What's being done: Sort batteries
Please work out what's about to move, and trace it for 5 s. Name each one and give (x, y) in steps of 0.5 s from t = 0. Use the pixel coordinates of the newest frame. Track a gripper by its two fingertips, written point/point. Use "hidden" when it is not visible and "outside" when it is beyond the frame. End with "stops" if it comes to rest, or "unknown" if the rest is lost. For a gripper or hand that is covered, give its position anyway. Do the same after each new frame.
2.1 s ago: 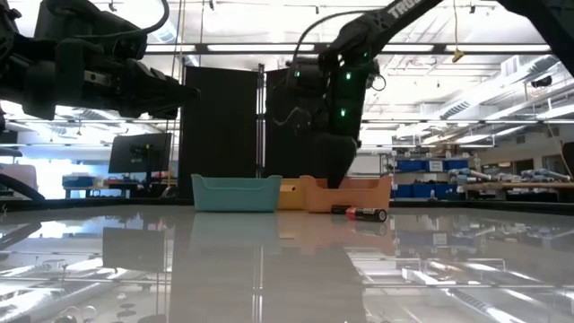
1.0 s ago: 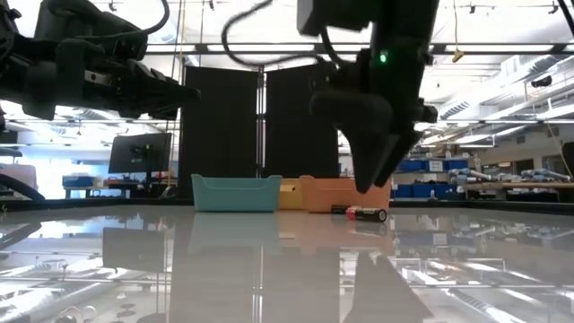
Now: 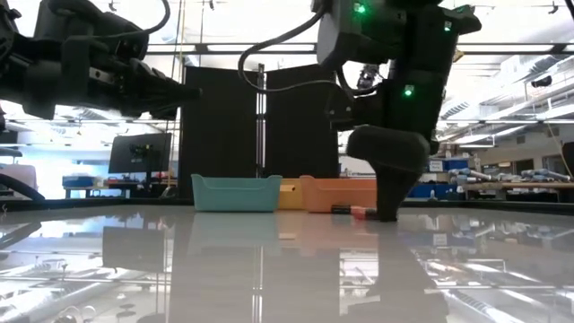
red and black battery: (373, 214) (330, 142) hidden hidden hidden hidden hidden hidden hidden hidden hidden
robot's left gripper: (200, 93)/(199, 92) (201, 89)/(200, 89) (202, 85)/(201, 84) stops
robot's right gripper: (388, 219)/(390, 217) (339, 145)/(342, 145) (301, 149)/(302, 149) (296, 183)/(298, 183) (299, 191)/(301, 191) (301, 192)/(304, 191) (307, 146)/(309, 146) (382, 139)/(382, 140) outside outside outside

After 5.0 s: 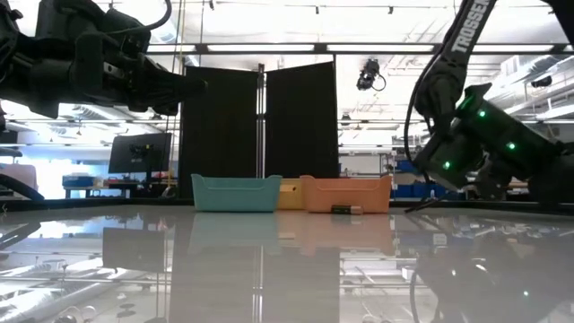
silver battery: hidden hidden hidden hidden hidden hidden (564, 213) (544, 212) (523, 212) (496, 208) (404, 156)
robot's left gripper: (205, 85)/(205, 85) (205, 89)/(204, 89) (205, 90)/(204, 89) (205, 90)/(205, 90) (205, 90)/(205, 90) (205, 90)/(205, 90) (205, 90)/(205, 90) (205, 90)/(205, 90) (205, 90)/(205, 90) (205, 90)/(205, 90) (210, 73)/(210, 73)
robot's right gripper: outside outside outside outside outside outside (559, 188)/(557, 188) (533, 204)/(508, 200) (518, 217)/(499, 213) (507, 214)/(501, 212) (399, 162)/(398, 162)

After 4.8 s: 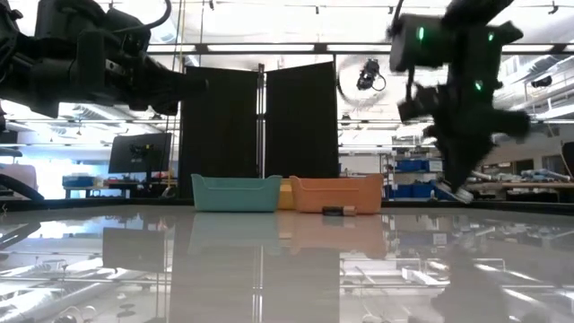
silver battery: (454, 191) (328, 104) (305, 85) (297, 76) (298, 75) (297, 71) (295, 64) (295, 59) (295, 63) (296, 66) (284, 79)
robot's left gripper: (206, 83)/(205, 83) (232, 70)/(232, 68) (275, 78)/(271, 68) (305, 73)/(301, 56) (305, 63)/(302, 50) (305, 60)/(302, 51) (304, 44)/(297, 30) (305, 41)/(298, 25) (313, 52)/(312, 47) (312, 53)/(311, 48) (303, 64)/(302, 61)
robot's right gripper: (459, 194)/(456, 193) (331, 107)/(332, 109) (296, 84)/(297, 87) (295, 79)/(296, 82) (295, 78)/(296, 80) (295, 78)/(296, 80) (292, 66)/(293, 69) (290, 59)/(292, 62) (292, 63)/(293, 66) (291, 63)/(293, 67) (294, 68)/(299, 74)

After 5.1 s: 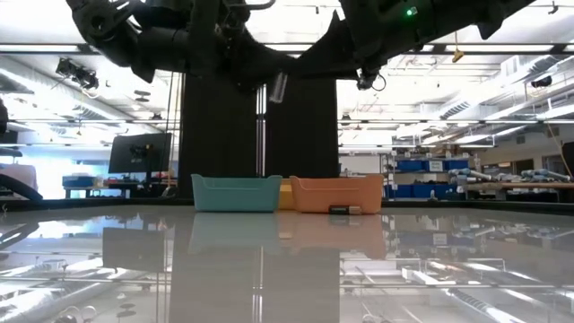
silver battery: (282, 82) (242, 146) hidden hidden hidden hidden hidden hidden hidden hidden hidden
robot's left gripper: (297, 69)/(296, 65) (257, 145)/(257, 145) (247, 192)/(247, 192) (246, 197)/(246, 199) (267, 154)/(268, 154) (244, 120)/(242, 115) (238, 123)/(236, 119) stops
robot's right gripper: (293, 68)/(299, 74) (301, 93)/(307, 96) (305, 103)/(310, 104) (305, 104)/(310, 105) (333, 123)/(336, 124) (353, 191)/(354, 190) (369, 208)/(369, 208) (364, 185)/(364, 185) (359, 202)/(364, 201) (358, 202)/(363, 201) (353, 199)/(358, 198)

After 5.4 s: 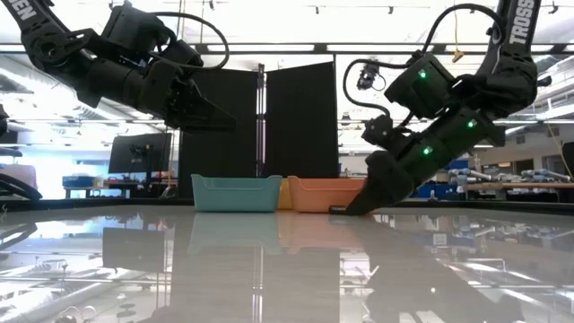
black and copper battery: (345, 210) (347, 209) (324, 162) hidden hidden hidden hidden hidden hidden hidden hidden
robot's left gripper: (237, 126)/(235, 122) (237, 126)/(234, 122) (236, 129)/(233, 125) (235, 129)/(232, 124) (234, 128)/(231, 123) (205, 145)/(196, 139) (53, 111)/(23, 80) outside outside outside outside
robot's right gripper: (348, 215)/(354, 214) (352, 216)/(354, 215) (325, 144)/(328, 145) (325, 186)/(327, 186) (329, 191)/(333, 191) (341, 165)/(343, 165) (351, 138)/(352, 138) (381, 102)/(381, 103) (386, 94)/(387, 95) (389, 87)/(389, 87) (385, 87)/(385, 88)

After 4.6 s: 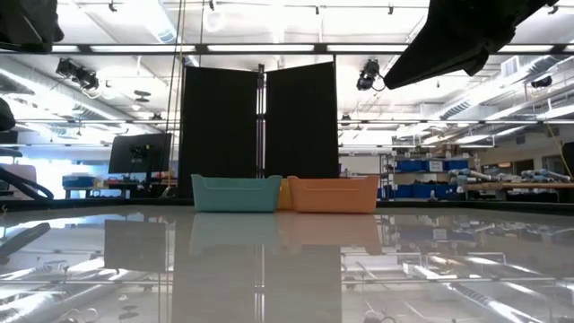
red and black battery: hidden hidden (122, 151) (191, 148) (261, 144) hidden hidden hidden hidden hidden hidden
robot's left gripper: outside outside (122, 158)/(117, 160) (235, 112)/(235, 113) (259, 146)/(261, 145) (280, 178)/(282, 178) (278, 187)/(280, 187) (276, 192)/(278, 192) (274, 199)/(276, 199) (271, 199)/(275, 199) (283, 180)/(288, 180)
robot's right gripper: (389, 85)/(390, 85) (381, 90)/(381, 90) (351, 148)/(351, 148) (343, 167)/(343, 167) (339, 173)/(340, 172) (341, 176)/(341, 176) stops

